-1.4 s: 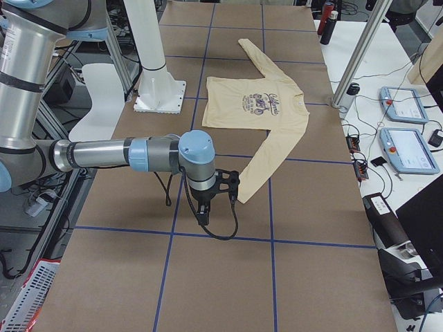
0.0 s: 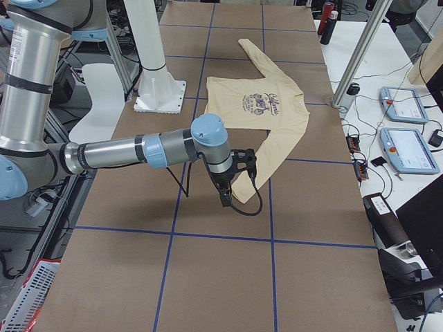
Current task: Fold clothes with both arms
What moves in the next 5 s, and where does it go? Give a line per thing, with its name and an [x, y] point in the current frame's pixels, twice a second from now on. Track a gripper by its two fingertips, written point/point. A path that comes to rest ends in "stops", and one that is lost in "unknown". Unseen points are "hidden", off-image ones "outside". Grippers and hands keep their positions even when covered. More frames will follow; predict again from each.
robot's right gripper: [229, 180]/[231, 203] [240, 173]/[246, 194] [246, 175]/[249, 195] [248, 173]/[247, 191] [242, 179]/[240, 195] [239, 181]/[237, 196] [237, 183]/[237, 194] [236, 187]/[236, 187] [237, 170]/[237, 170] [256, 134]/[256, 134] [273, 97]/[273, 97]

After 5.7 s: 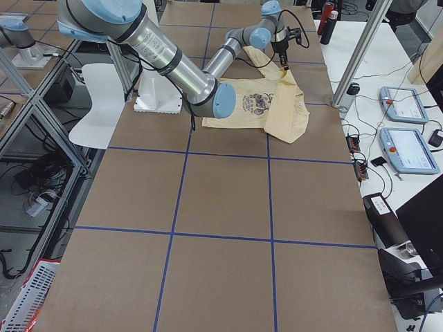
robot's left gripper: outside outside outside outside outside outside/[261, 3] [258, 11]/[254, 17] [252, 18]/[249, 24] [248, 29]/[246, 34] [245, 35]/[244, 40] [245, 38]/[244, 42]
robot's right gripper: [286, 70]/[286, 70] [280, 67]/[280, 67] [273, 67]/[273, 67] [273, 59]/[274, 63] [274, 53]/[275, 61] [279, 58]/[281, 67] [282, 87]/[287, 99] [277, 123]/[286, 138] [270, 147]/[279, 165] stops

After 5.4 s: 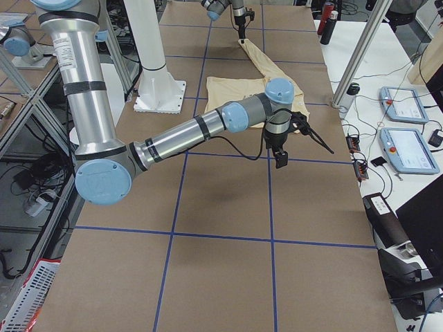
robot's left gripper: [244, 39]/[242, 44] [243, 41]/[242, 45] [243, 43]/[242, 44] [244, 43]/[244, 43] [255, 46]/[255, 46] [266, 49]/[266, 49] [281, 58]/[281, 58] [279, 78]/[279, 78] [275, 95]/[275, 95] [278, 103]/[278, 103] [276, 102]/[282, 106]

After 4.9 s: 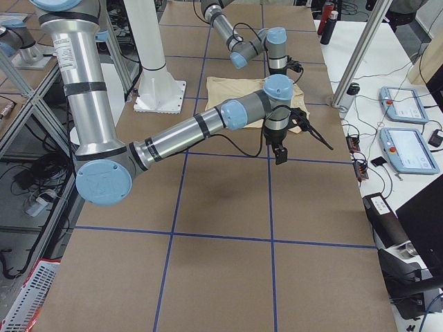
robot's left gripper: [277, 103]/[281, 106] [275, 99]/[282, 106] [266, 90]/[269, 97] [251, 71]/[251, 76] [236, 60]/[235, 65] [224, 64]/[222, 70] [215, 71]/[212, 77] [213, 76]/[211, 81] stops
robot's right gripper: [269, 145]/[278, 163] [271, 142]/[279, 160] [265, 126]/[270, 143] [245, 109]/[247, 124] [224, 104]/[224, 117] [212, 107]/[211, 120] [210, 110]/[210, 123] stops

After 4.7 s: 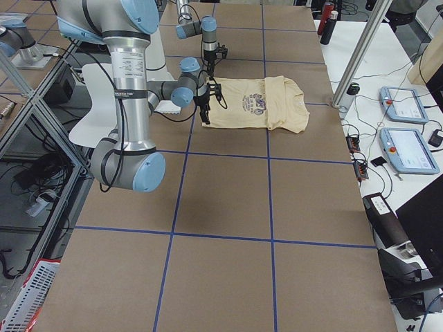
robot's right gripper: [209, 111]/[209, 124] [209, 112]/[208, 125] [208, 112]/[208, 125] [208, 114]/[208, 126] [209, 114]/[209, 127] [210, 118]/[209, 130] [206, 120]/[206, 129] stops

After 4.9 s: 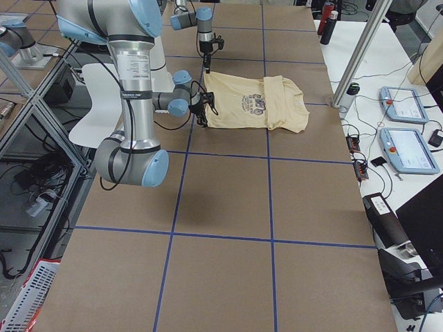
pale yellow long-sleeved shirt: [255, 102] [254, 101] [254, 101] [250, 99] [237, 95] [220, 92] [225, 97] [230, 98] [233, 99] stops
robot's left gripper: [208, 74]/[208, 74] [208, 73]/[208, 73] [208, 73]/[208, 73] [206, 69]/[206, 69] [194, 55]/[194, 55] [181, 41]/[181, 41] [195, 53]/[195, 53] [216, 54]/[216, 54] [232, 56]/[232, 56] [243, 66]/[243, 66] [249, 69]/[249, 69]
robot's right gripper: [207, 123]/[207, 127] [207, 124]/[207, 127] [207, 125]/[207, 125] [206, 114]/[206, 115] [188, 94]/[188, 94] [177, 86]/[177, 86] [200, 94]/[200, 94] [225, 97]/[225, 97] [238, 101]/[238, 101] [244, 108]/[244, 108] [248, 113]/[248, 113]

